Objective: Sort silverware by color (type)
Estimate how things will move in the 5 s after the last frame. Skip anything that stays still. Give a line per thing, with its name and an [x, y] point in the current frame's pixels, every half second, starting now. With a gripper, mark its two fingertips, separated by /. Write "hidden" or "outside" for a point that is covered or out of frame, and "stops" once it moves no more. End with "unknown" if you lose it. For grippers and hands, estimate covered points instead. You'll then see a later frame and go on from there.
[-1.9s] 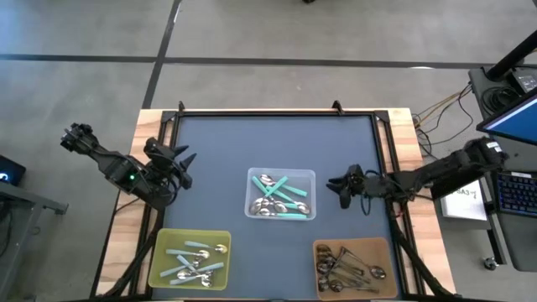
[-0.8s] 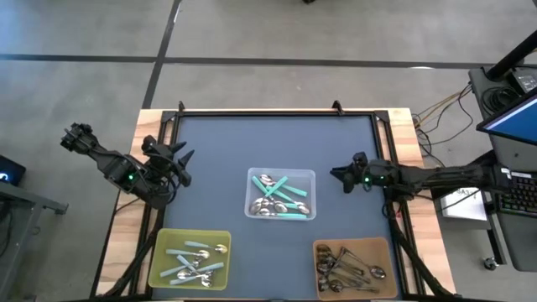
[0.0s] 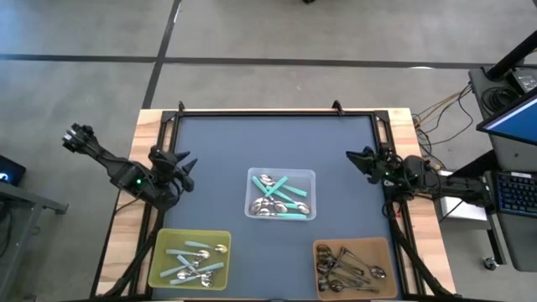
robot's left gripper: [191, 152]/[197, 158] [200, 165]/[205, 171] [207, 177]/[209, 183] [204, 168]/[206, 174] [196, 145]/[200, 150] [195, 144]/[199, 145] [201, 149]/[204, 151] [195, 141]/[198, 143] [190, 141]/[193, 142] [190, 141]/[193, 143] [185, 139]/[188, 139]

